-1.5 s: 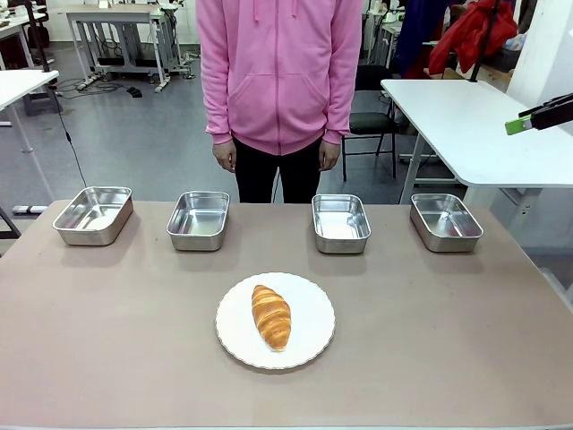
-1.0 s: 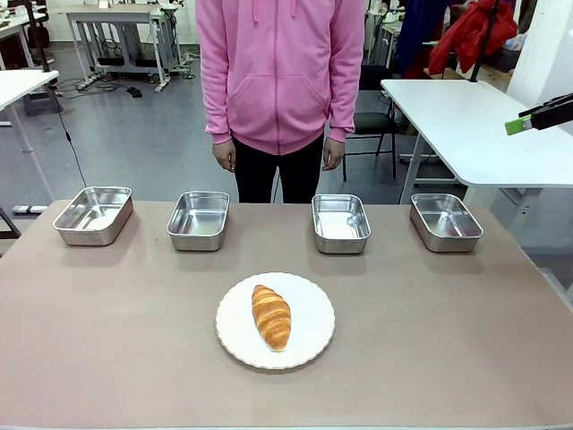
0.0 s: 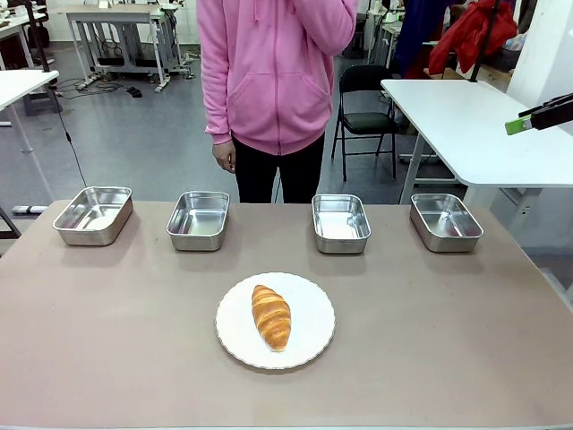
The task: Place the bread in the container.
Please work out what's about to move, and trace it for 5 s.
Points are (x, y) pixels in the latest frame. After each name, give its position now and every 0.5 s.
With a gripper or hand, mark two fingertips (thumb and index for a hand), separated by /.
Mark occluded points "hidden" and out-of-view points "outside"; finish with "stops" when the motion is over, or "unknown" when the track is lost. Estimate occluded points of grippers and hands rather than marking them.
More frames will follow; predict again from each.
hand on the left: (234, 168)/(232, 173) (234, 168)/(232, 173) (234, 168)/(232, 174) (233, 168)/(232, 174) (233, 168)/(231, 174) (230, 170)/(228, 175) (223, 175)/(217, 183) (216, 181)/(207, 191) stops
hand on the right: outside outside outside outside outside (321, 162)/(322, 167) (321, 163)/(320, 167) (321, 163)/(318, 168) (339, 166)/(336, 171) (351, 168)/(347, 173) (333, 167)/(330, 172)

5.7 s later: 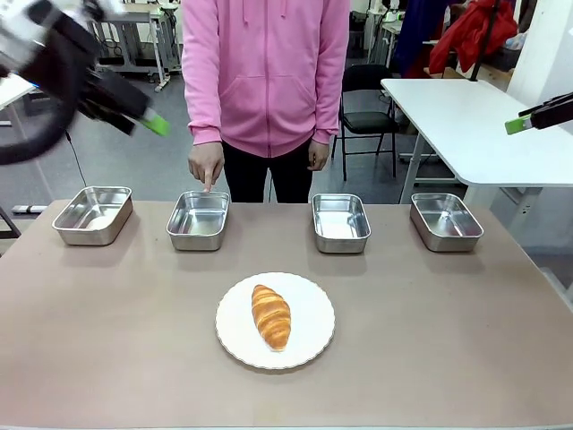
golden croissant: (271, 317) (271, 317) (271, 317) (271, 317) (271, 317) (271, 317) (271, 317) (272, 317) (272, 317) (274, 315) (265, 275)
robot's left gripper: (168, 137)/(139, 136) (249, 217)/(207, 216) (286, 276)/(240, 276) (283, 273)/(238, 273) (289, 275)/(243, 282) (291, 298)/(247, 308) (297, 314)/(252, 323) (291, 322)/(254, 327) (283, 322)/(266, 324) (283, 321)/(271, 323) (276, 284)/(265, 285)

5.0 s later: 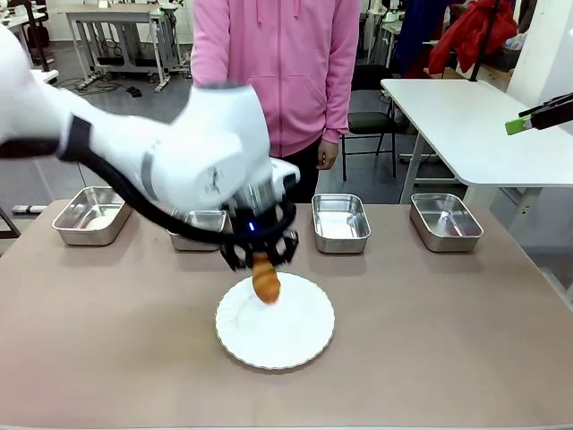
golden croissant: (265, 275) (209, 201) (195, 203) (191, 204) (194, 204) (199, 204) (202, 205) (205, 213) (207, 221) stops
hand on the left: (216, 182)/(207, 192) (216, 182)/(207, 192) (216, 181)/(207, 191) (217, 180)/(207, 191) (217, 180)/(207, 191) (217, 180)/(207, 191) (217, 180)/(207, 191) (217, 180)/(207, 190) (218, 178)/(208, 188) (222, 172)/(215, 180) (227, 166)/(223, 171)
robot's left gripper: (276, 284)/(265, 285) (220, 209)/(210, 209) (200, 211)/(192, 210) (205, 209)/(197, 208) (206, 212)/(198, 210) (216, 212)/(202, 210) (222, 211)/(195, 207) (220, 213)/(189, 208) (217, 215)/(190, 210) (219, 205)/(191, 200) (185, 207)/(151, 199)

